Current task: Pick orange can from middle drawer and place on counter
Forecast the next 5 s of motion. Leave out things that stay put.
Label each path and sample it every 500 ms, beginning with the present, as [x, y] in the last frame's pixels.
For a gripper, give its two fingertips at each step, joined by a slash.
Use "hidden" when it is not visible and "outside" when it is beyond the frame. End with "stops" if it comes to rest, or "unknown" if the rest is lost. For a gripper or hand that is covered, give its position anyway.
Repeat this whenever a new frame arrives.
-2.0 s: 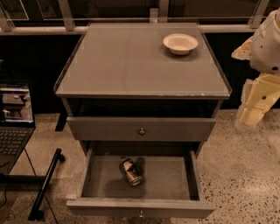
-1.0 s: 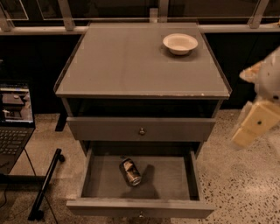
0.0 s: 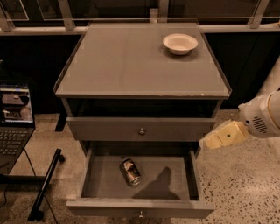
robot gripper: [203, 147]/[200, 141] [196, 156]/[194, 150] [177, 171]/[175, 166] [169, 177]/[167, 171] [160, 182]/[159, 177] [146, 184]/[145, 179] [136, 187]/[135, 182] [135, 185]/[134, 180] [131, 180]/[130, 176] [127, 179]/[127, 175] [125, 180]/[125, 176]

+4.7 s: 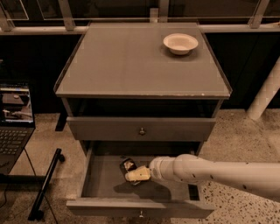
robot gripper: [127, 179]/[126, 175] [124, 180]/[124, 176] [121, 180]/[122, 177] [118, 181]/[119, 177] [116, 181]/[123, 171] [116, 181]/[128, 165] [120, 178]/[126, 166] [123, 176]/[124, 167] [123, 176]/[124, 167] [124, 176]/[125, 168] [126, 177]/[130, 169]

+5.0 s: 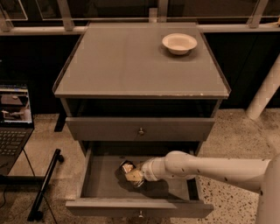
orange can: [132, 174] [143, 175] [147, 175] [148, 168] [150, 154] [153, 142] [152, 132] [151, 114] [145, 88] [138, 66] [133, 53]
robot gripper: [126, 177]/[130, 169] [138, 179]/[142, 170] [142, 180]/[146, 170] [143, 173]/[147, 161] [145, 159]/[150, 146] [147, 149]/[152, 134] [146, 140]/[152, 123] [144, 124]/[151, 103] [138, 98]/[145, 77] [130, 74]/[139, 55] [125, 60]/[134, 43]

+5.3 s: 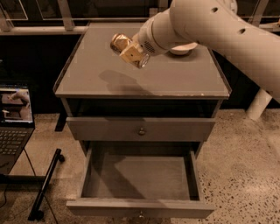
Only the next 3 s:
orange can: [129, 51] [131, 52] [135, 56] [136, 56] [135, 57] [135, 62] [136, 78]
robot gripper: [122, 57]/[130, 43] [123, 57]/[132, 45] [127, 59]/[136, 49] [127, 60]/[136, 49] [126, 60]/[136, 49] [124, 63]/[138, 51] [119, 70]/[144, 57]

